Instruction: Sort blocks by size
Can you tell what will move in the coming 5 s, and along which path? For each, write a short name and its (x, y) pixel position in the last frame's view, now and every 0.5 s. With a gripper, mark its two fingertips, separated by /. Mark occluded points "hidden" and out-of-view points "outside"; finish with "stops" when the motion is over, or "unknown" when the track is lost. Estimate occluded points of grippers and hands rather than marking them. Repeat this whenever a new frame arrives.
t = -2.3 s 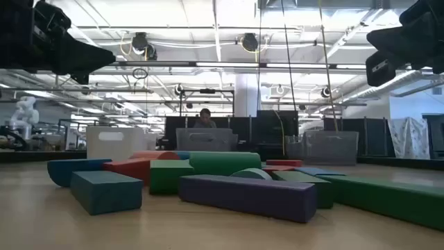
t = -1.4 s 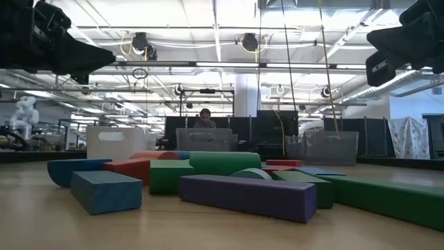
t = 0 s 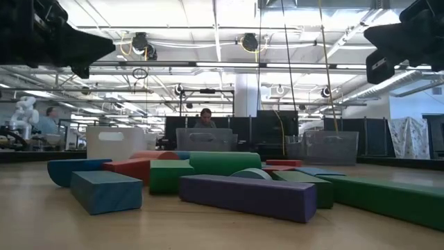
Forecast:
yellow block: hidden hidden hidden hidden hidden hidden hidden hidden (189, 136) (163, 105) (143, 117)
robot's left gripper: (116, 49)/(113, 45) (116, 40)/(114, 36) (136, 49)/(134, 44) (163, 78)/(160, 75) (176, 115)/(169, 114) (185, 140)/(177, 142) (190, 162)/(182, 166) (188, 164)/(183, 167) (186, 138)/(184, 140) (159, 99)/(160, 100) (132, 106)/(138, 108)
robot's right gripper: (367, 32)/(367, 32) (352, 47)/(352, 48) (337, 49)/(337, 49) (317, 63)/(316, 64) (306, 69)/(304, 76) (304, 74)/(302, 81) (303, 79)/(301, 85) (303, 80)/(301, 86) (306, 89)/(304, 95) stops

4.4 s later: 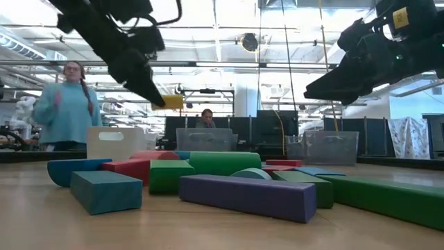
yellow block: (167, 102) (147, 115) (127, 127) hidden hidden hidden hidden hidden hidden hidden hidden
robot's left gripper: (163, 105)/(163, 106) (135, 102)/(140, 104) (121, 126)/(128, 128) (119, 148)/(126, 150) (119, 149)/(128, 152) (123, 134)/(134, 136) (159, 103)/(165, 103) (200, 87)/(204, 86) (237, 102)/(236, 104) (247, 138)/(244, 143) (241, 159)/(238, 167)

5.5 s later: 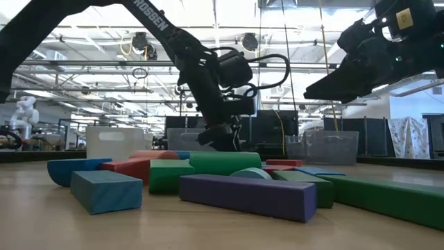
tan wooden block: hidden (237, 150) (229, 116) (211, 83) (171, 78) (142, 111) (128, 126) hidden hidden hidden hidden
robot's left gripper: (239, 161)/(237, 166) (240, 152)/(239, 155) (233, 124)/(233, 125) (214, 78)/(216, 78) (168, 80)/(171, 82) (140, 115)/(144, 117) (125, 137)/(130, 138) (124, 151)/(129, 153) (125, 153)/(132, 154) (146, 125)/(153, 125) (160, 127)/(164, 129)
robot's right gripper: (306, 91)/(304, 96) (306, 92)/(305, 98) (307, 95)/(306, 101) (309, 100)/(308, 106) (311, 104)/(310, 109) (311, 104)/(310, 109) (310, 102)/(309, 108) (310, 102)/(309, 107) (310, 102)/(309, 107) (310, 102)/(309, 108) (307, 96)/(306, 102)

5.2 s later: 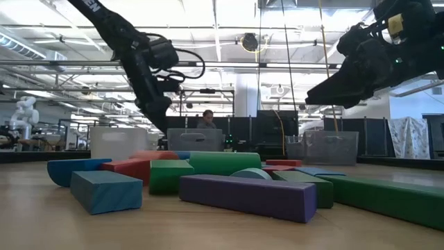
small blue block: (178, 158) (178, 158) (178, 158) (178, 158) (178, 158) (178, 158) (178, 158) (178, 158) (178, 158) (173, 133) (166, 101)
translucent grey bin: (196, 144) (208, 144) stops
robot's left gripper: (161, 130)/(164, 133) (175, 133)/(179, 136) (166, 125)/(170, 128) (168, 124)/(165, 123) (185, 113)/(178, 110) (189, 124)/(174, 122) (184, 150)/(165, 153) (182, 170)/(168, 177) (184, 171)/(179, 173) (174, 149)/(170, 151) (164, 108)/(164, 108)

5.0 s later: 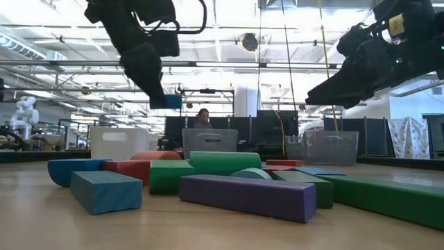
small blue block: (166, 101) (155, 108) (141, 124) hidden hidden hidden hidden hidden hidden hidden hidden
red half-round block: (156, 161) (156, 161) (156, 161) (156, 161) (156, 161) (156, 161) (156, 161) (156, 161) (154, 161) (157, 161) (161, 150)
robot's left gripper: (164, 108)/(164, 108) (150, 112)/(155, 113) (135, 126)/(139, 127) (126, 141)/(129, 143) (124, 141)/(128, 144) (135, 117)/(139, 118) (154, 93)/(142, 85) (164, 121)/(134, 116) (165, 169)/(126, 173) (160, 179)/(140, 182) (166, 171)/(154, 174)
robot's right gripper: (307, 95)/(306, 101) (307, 95)/(306, 101) (307, 95)/(306, 101) (308, 98)/(307, 103) (309, 99)/(307, 104) (306, 99)/(306, 104) (302, 93)/(302, 97) (308, 100)/(306, 105) (314, 105)/(312, 112) (316, 102)/(313, 110) (314, 88)/(309, 99)

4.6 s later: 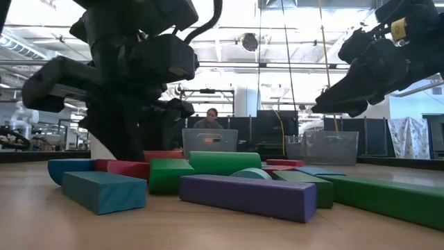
red half-round block: (158, 161) (162, 147) (165, 116) (154, 109) (132, 108) (128, 119) hidden hidden hidden hidden hidden
robot's left gripper: (163, 178)/(146, 181) (166, 163)/(155, 166) (169, 117)/(165, 118) (154, 114)/(154, 116) (128, 109)/(131, 111) (123, 126)/(127, 129) (122, 121)/(128, 125) (140, 82)/(145, 80) (160, 67)/(159, 58) (164, 96)/(157, 91) (176, 106)/(165, 102)
robot's right gripper: (315, 102)/(313, 110) (310, 87)/(306, 97) (297, 80)/(290, 92) (236, 89)/(234, 95) (226, 112)/(228, 121) (217, 97)/(219, 110) (200, 140)/(206, 146) (210, 121)/(211, 127) (232, 146)/(225, 147) (232, 179)/(227, 174) (235, 187)/(231, 183)

